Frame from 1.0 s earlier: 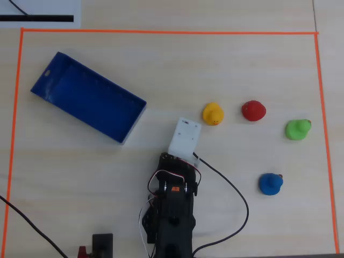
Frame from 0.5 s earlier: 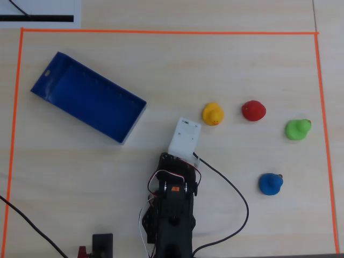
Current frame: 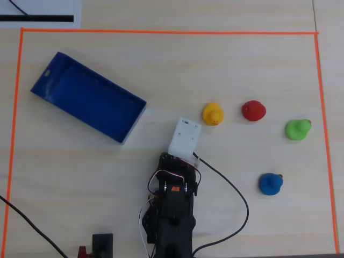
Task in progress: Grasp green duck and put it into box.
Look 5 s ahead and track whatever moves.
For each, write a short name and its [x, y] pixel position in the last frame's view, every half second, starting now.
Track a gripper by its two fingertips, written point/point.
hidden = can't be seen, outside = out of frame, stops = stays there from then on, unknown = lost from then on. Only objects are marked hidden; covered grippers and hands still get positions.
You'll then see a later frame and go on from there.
gripper: [175, 160]/[168, 157] [175, 160]/[168, 157] [175, 160]/[168, 157] [175, 160]/[168, 157] [188, 153]/[182, 150] [284, 112]/[265, 94] [334, 126]/[314, 100] [310, 138]/[293, 114] [315, 135]/[298, 111] stops

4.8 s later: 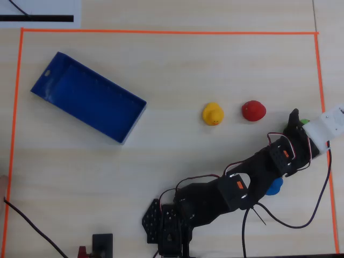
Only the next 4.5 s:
green rubber duck: [298, 130] [298, 130] hidden hidden hidden [141, 113] hidden [97, 110] [112, 114] [105, 117]
gripper: [317, 135]/[300, 112] [315, 136]/[299, 114] [313, 136]/[300, 118] [307, 135]/[305, 132] [261, 93]/[259, 89] [97, 120]/[93, 118] [79, 95]/[73, 94] [107, 69]/[82, 57] [178, 87]/[178, 87] [169, 135]/[169, 135]

